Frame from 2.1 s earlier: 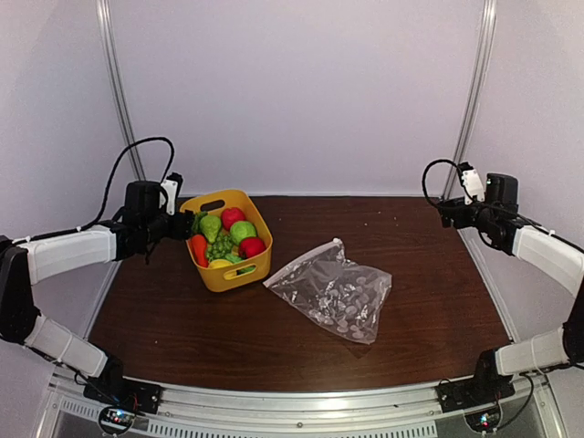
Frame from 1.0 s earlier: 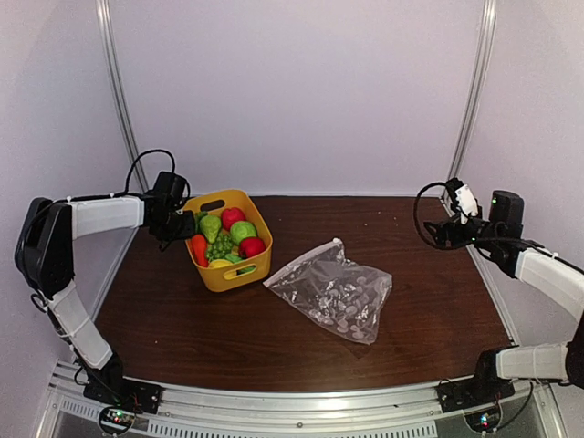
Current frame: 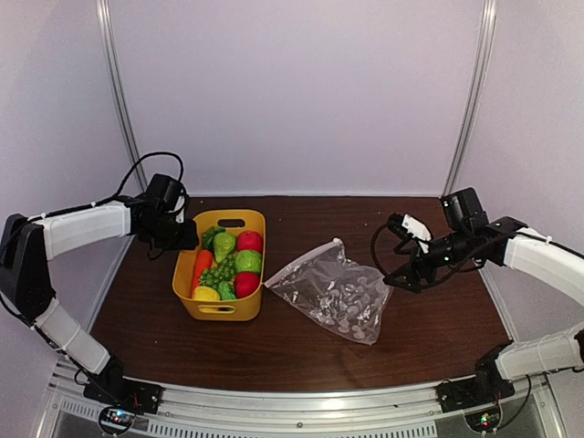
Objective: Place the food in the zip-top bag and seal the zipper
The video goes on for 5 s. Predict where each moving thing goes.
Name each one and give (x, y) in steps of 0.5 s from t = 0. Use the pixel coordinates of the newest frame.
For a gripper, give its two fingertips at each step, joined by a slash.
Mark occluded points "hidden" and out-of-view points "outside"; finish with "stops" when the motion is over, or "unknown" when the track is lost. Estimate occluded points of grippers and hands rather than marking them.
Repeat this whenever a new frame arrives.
clear zip-top bag: (335, 290) (341, 282) (364, 256) (364, 256) (364, 256) (365, 251) (364, 228) (352, 204) (343, 204) (340, 204) (353, 200)
robot's left gripper: (183, 242)/(197, 241) (175, 191)/(194, 191) (209, 203)/(224, 205) (192, 201)/(210, 203) (183, 200)/(202, 203) (183, 199)/(202, 202) (218, 191)/(235, 195) (307, 214)/(328, 215) (326, 201)/(344, 195) (325, 217)/(325, 217) (330, 219)/(338, 216)
robot's right gripper: (385, 281)/(395, 252) (392, 284)/(409, 259) (392, 209)/(414, 190) (340, 268)/(350, 251) (330, 287)/(342, 269) (341, 280)/(344, 275) (371, 220)/(371, 220) (357, 201)/(357, 201) (346, 201)/(346, 201) (358, 197)/(358, 197) (380, 184)/(380, 184)

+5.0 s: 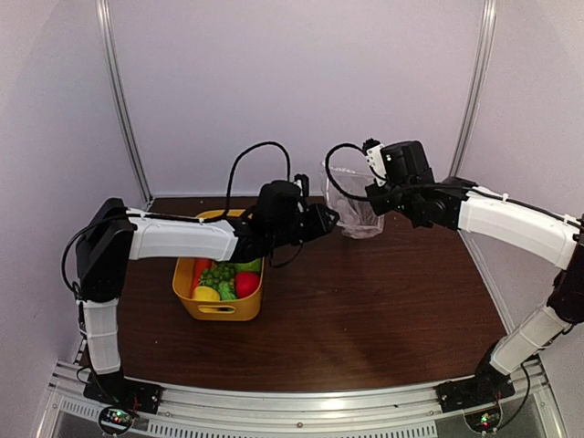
clear zip-top bag: (353, 200) (399, 168) (383, 192) (359, 222) (357, 224) (360, 218) (355, 207) (353, 210) (364, 221) (368, 231) (364, 227)
green apple: (248, 263) (248, 263) (248, 263) (248, 263) (248, 261) (239, 190) (307, 206) (339, 216) (333, 222) (339, 213) (352, 228)
robot's left gripper: (330, 219)/(338, 216) (284, 193)/(304, 194) (223, 235)/(247, 238) (229, 259)/(258, 263) (236, 264)/(258, 266) (225, 192)/(248, 195) (308, 216)/(321, 221) (332, 225)/(343, 221) (325, 233)/(337, 221) (329, 222)/(343, 212) (319, 229)/(341, 221)
robot's right gripper: (380, 184)/(380, 184) (420, 154)/(420, 154) (371, 213)/(371, 213) (362, 230)/(362, 230) (361, 229)/(361, 229) (367, 223)/(367, 223) (363, 201)/(363, 201) (353, 210)/(353, 210) (356, 212)/(356, 212) (344, 221)/(344, 221) (350, 211)/(350, 211)

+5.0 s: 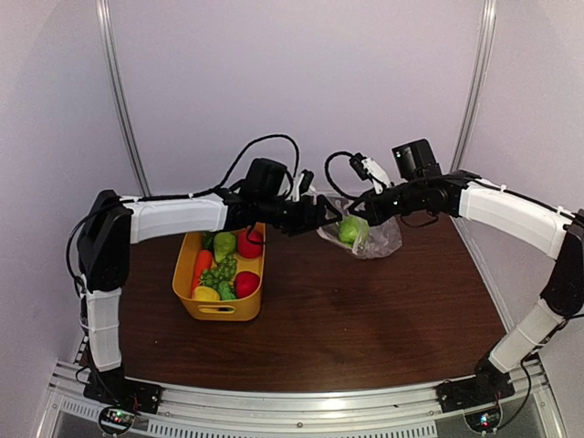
clear zip-top bag: (363, 226) (361, 201) (357, 207) (352, 217) (348, 224) (348, 224) (348, 224) (348, 222) (349, 223) (349, 222) (341, 205)
green apple: (353, 230) (359, 219) (362, 226) (359, 229) (356, 232) (356, 232) (356, 231) (359, 229) (359, 229) (361, 225) (345, 239)
red apple: (246, 285) (246, 285) (246, 285) (246, 285) (246, 285) (247, 284) (247, 284) (247, 284) (246, 281) (235, 249) (278, 200)
robot's left gripper: (319, 227)/(342, 219) (295, 180)/(318, 183) (228, 216)/(257, 228) (228, 254)/(252, 267) (233, 275)/(255, 287) (239, 276)/(256, 285) (233, 250)/(249, 260) (231, 269)/(250, 282) (239, 276)/(255, 286) (224, 242)/(242, 253) (273, 193)/(290, 199)
robot's right gripper: (351, 210)/(351, 210) (382, 158)/(383, 158) (374, 192)/(375, 192) (359, 227)/(359, 227) (358, 229)/(358, 229) (358, 229)/(358, 229) (358, 229)/(358, 229) (360, 226)/(360, 225) (360, 229)/(360, 228) (364, 220)/(364, 220) (353, 194)/(354, 194)

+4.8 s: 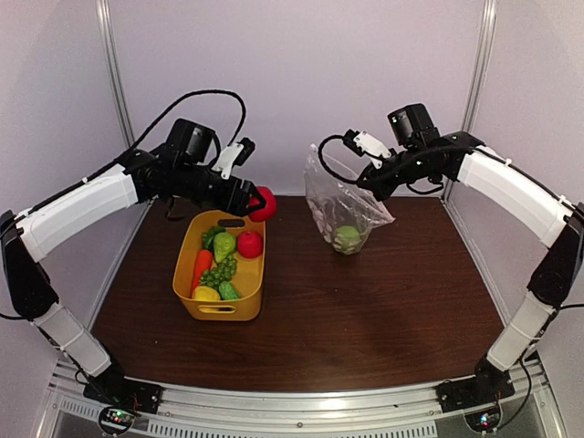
clear zip-top bag: (344, 201) (333, 213) (325, 208) (329, 209) (340, 204) (369, 185) (388, 209) (382, 223) stops
green apple: (347, 240) (342, 236) (329, 244) (344, 247) (351, 245) (364, 233) (421, 227) (413, 241) stops
red apple: (260, 203) (315, 194) (323, 187) (325, 189) (336, 223) (351, 218) (395, 223) (387, 243) stops
robot's left gripper: (247, 198)/(265, 205) (301, 191)/(315, 191) (308, 189)/(323, 183) (304, 193)/(322, 184) (316, 192)/(339, 183) (311, 174)/(334, 173) (233, 204)/(262, 211) (225, 237)/(250, 245) (232, 228)/(256, 232) (238, 236)/(260, 239) (241, 240)/(259, 242)
robot's right gripper: (359, 184)/(359, 184) (342, 200)/(343, 200) (338, 184)/(338, 184) (345, 178)/(345, 178) (358, 171)/(358, 171) (401, 139)/(401, 139) (386, 183)/(386, 183) (386, 194)/(386, 194) stops

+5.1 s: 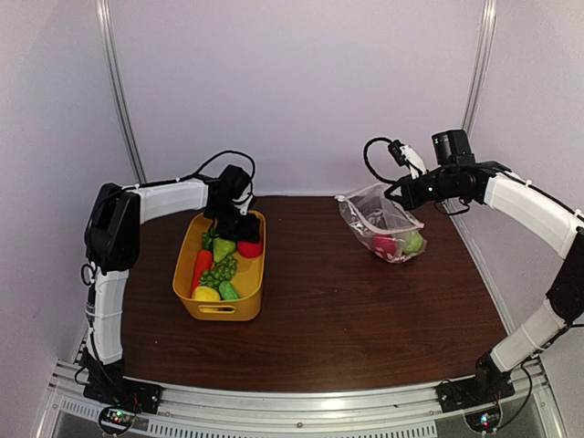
clear zip-top bag: (381, 224) (381, 224) (379, 223) (368, 223) (360, 226) (358, 229) (368, 212) (369, 206) (357, 220) (355, 223) (354, 225)
green apple: (411, 242) (411, 242) (408, 242) (395, 244) (387, 249) (383, 262) (385, 258) (387, 242) (385, 234) stops
red apple: (384, 245) (384, 245) (380, 242) (367, 243) (360, 244) (361, 248) (362, 241) (364, 231) (359, 234) stops
red apple: (250, 245) (242, 203) (318, 193) (352, 204) (344, 209) (344, 235) (353, 225) (355, 220) (345, 233) stops
robot's left gripper: (241, 240)/(259, 242) (231, 204)/(250, 205) (304, 182)/(317, 181) (340, 201)/(355, 198) (329, 206)/(346, 200) (330, 206)/(357, 196) (322, 186)/(350, 182) (250, 206)/(278, 210) (224, 235)/(250, 245) (210, 240)/(236, 248) (214, 240)/(238, 247)
robot's right gripper: (387, 194)/(387, 194) (387, 194)/(387, 194) (380, 192)/(381, 192) (366, 189)/(366, 189) (354, 191)/(354, 191) (350, 191)/(350, 191) (368, 183)/(368, 183) (359, 184)/(359, 184) (360, 193)/(360, 193) (358, 197)/(358, 197) (358, 200)/(358, 200)

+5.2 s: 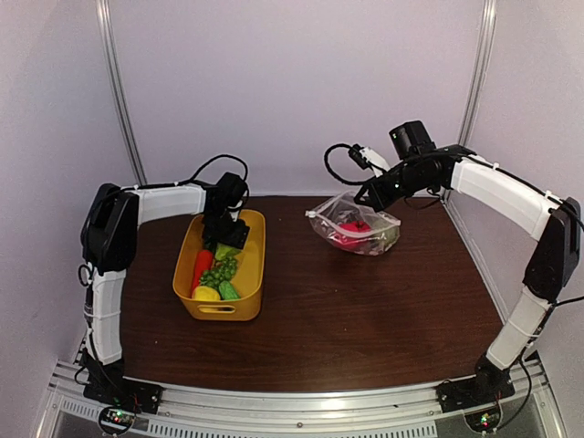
clear zip-top bag: (354, 225) (354, 225) (354, 224) (355, 222) (354, 218) (355, 218) (356, 229) (354, 235) (352, 234) (355, 221) (361, 202)
green apple: (386, 234) (386, 234) (385, 235) (381, 237) (377, 240) (377, 247) (379, 263) (374, 270) (370, 271) (379, 252) (392, 219)
red apple: (360, 234) (360, 234) (358, 235) (355, 238) (351, 238) (353, 241) (361, 250) (361, 251) (359, 251) (360, 235) (362, 204)
red apple: (345, 235) (345, 235) (344, 235) (340, 234) (336, 231) (335, 229) (340, 234) (341, 234) (339, 239) (344, 229) (353, 205)
green pear: (227, 245) (225, 229) (262, 205) (336, 189) (349, 196) (344, 205) (342, 204) (340, 200) (341, 220) (354, 231) (373, 220)
robot's left gripper: (218, 239)/(241, 245) (220, 239)/(241, 244) (242, 184)/(263, 185) (336, 187)/(351, 186) (339, 191)/(355, 183) (331, 205)/(348, 195) (339, 205)/(349, 187) (332, 196)/(343, 177) (327, 201)/(346, 176) (316, 164)/(340, 145) (239, 195)/(265, 190)
robot's right gripper: (357, 201)/(357, 201) (358, 201)/(358, 201) (358, 197)/(358, 197) (359, 189)/(359, 189) (357, 180)/(357, 180) (353, 179)/(353, 179) (348, 187)/(348, 187) (345, 186)/(345, 186) (347, 184)/(347, 184) (368, 170)/(369, 170) (362, 179)/(362, 179)

